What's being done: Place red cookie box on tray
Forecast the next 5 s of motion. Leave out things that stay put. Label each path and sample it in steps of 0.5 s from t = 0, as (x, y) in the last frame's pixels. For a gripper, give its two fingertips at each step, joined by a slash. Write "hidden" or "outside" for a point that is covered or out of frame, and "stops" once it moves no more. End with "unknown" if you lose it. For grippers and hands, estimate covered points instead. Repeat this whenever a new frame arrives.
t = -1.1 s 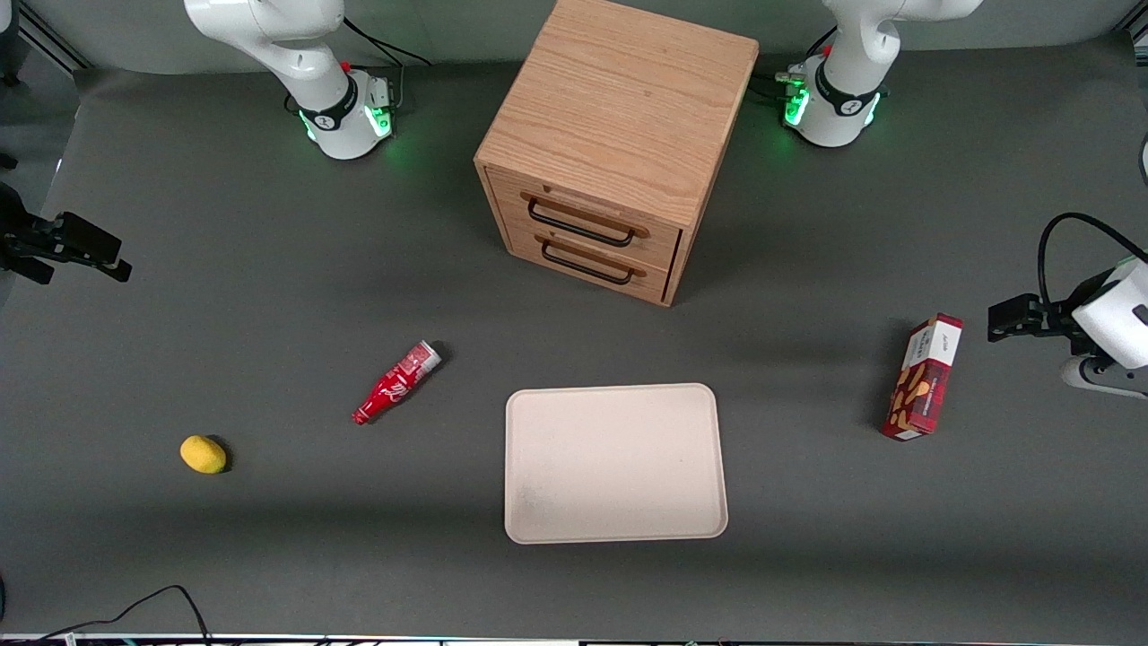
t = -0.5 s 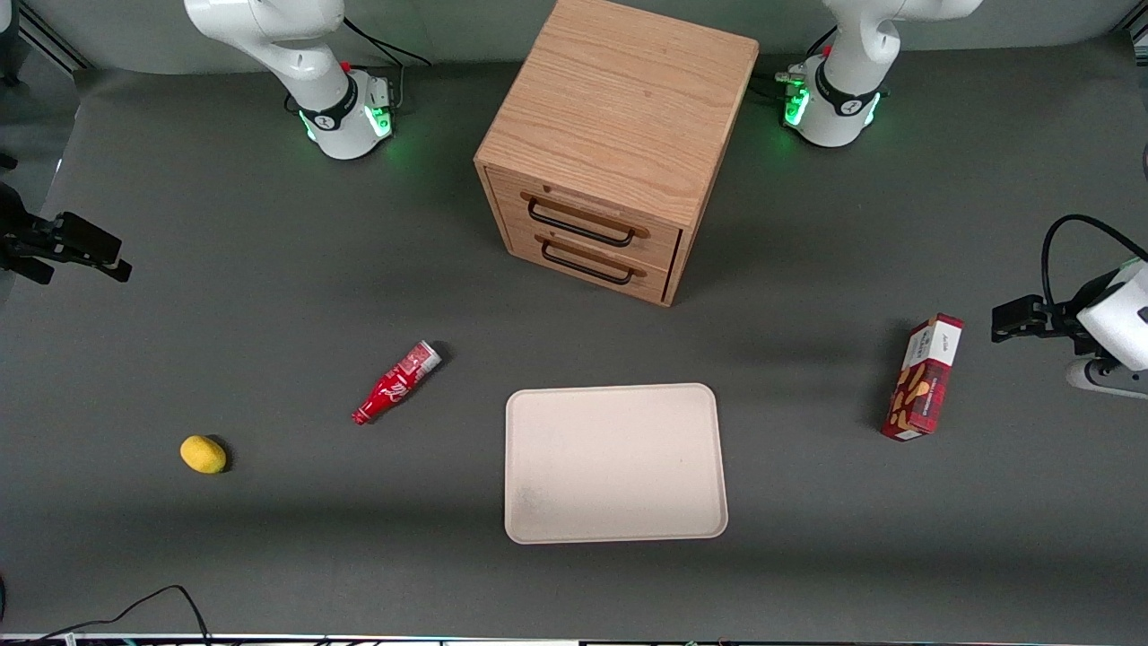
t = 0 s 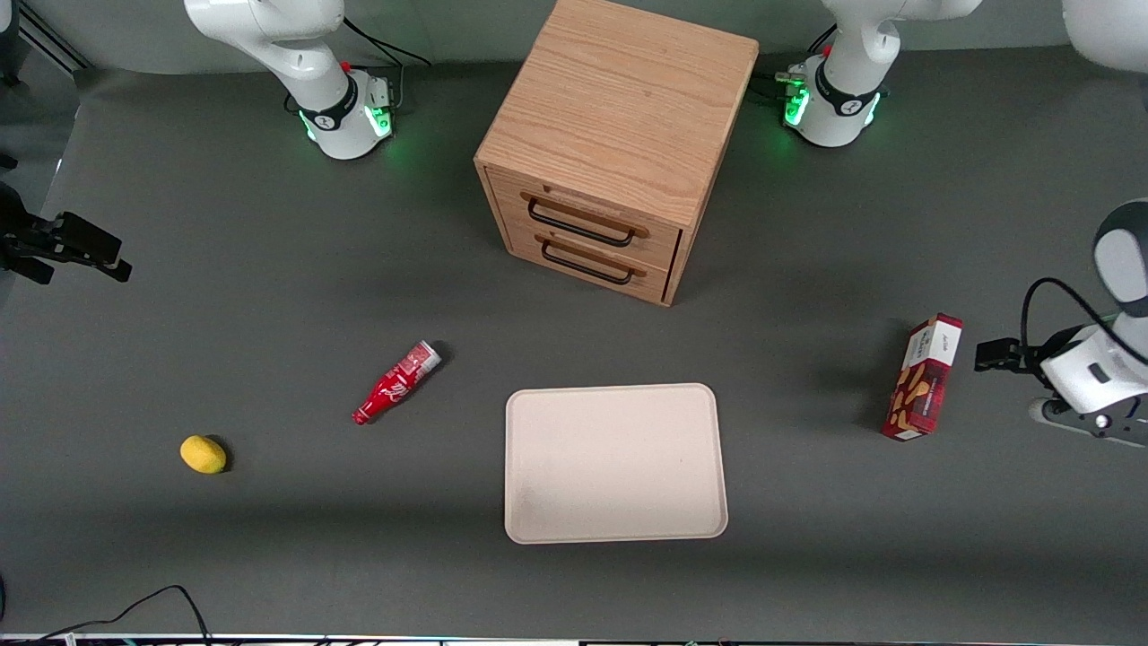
red cookie box: (922, 377) (922, 377) (922, 377) (922, 377) (925, 378) (956, 362) (997, 340) (996, 336) (893, 375) (789, 415) (711, 445)
gripper: (981, 364)/(1045, 379) (938, 375)/(995, 391) (914, 375)/(966, 392) (907, 377)/(957, 394) (919, 384)/(936, 390) (917, 385)/(934, 391) (955, 362)/(973, 370) (1018, 323)/(1042, 334) (914, 359)/(937, 366) (764, 427)/(784, 431) (699, 457)/(718, 459)

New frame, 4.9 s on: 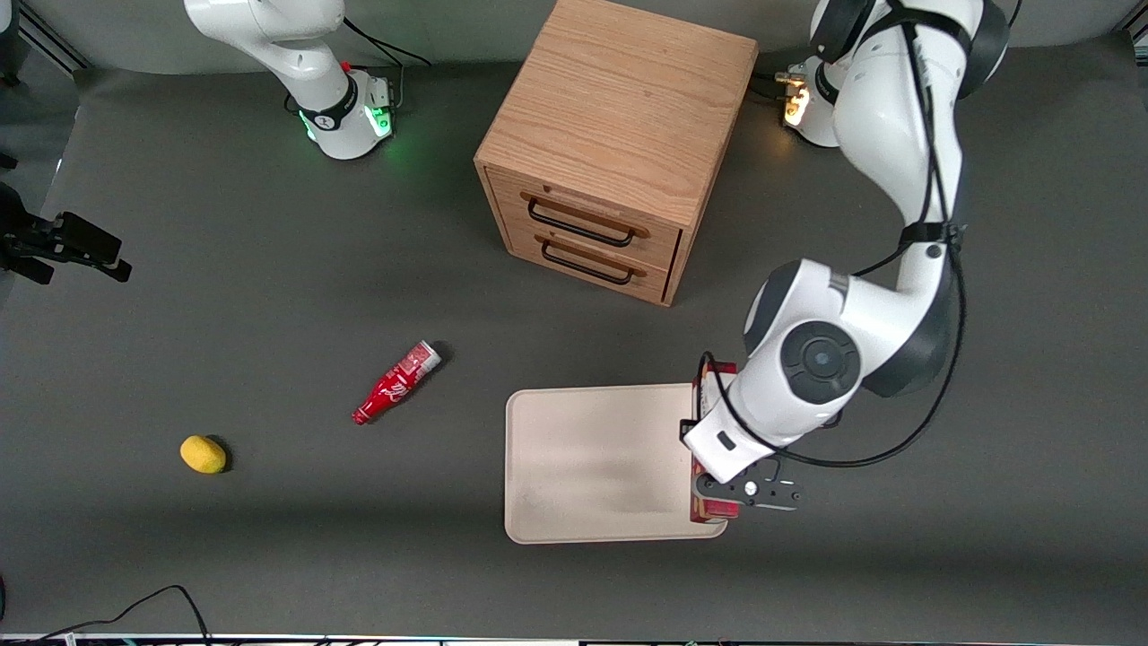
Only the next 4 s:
red cookie box: (714, 443) (705, 450) (696, 457) (687, 465) stops
gripper: (706, 450)/(725, 452) (689, 463)/(707, 465) (685, 473)/(702, 475) (672, 473)/(716, 477) (682, 456)/(738, 461) (734, 428)/(797, 435) (850, 380)/(924, 390) (944, 333)/(1017, 344) (988, 279)/(1062, 286)

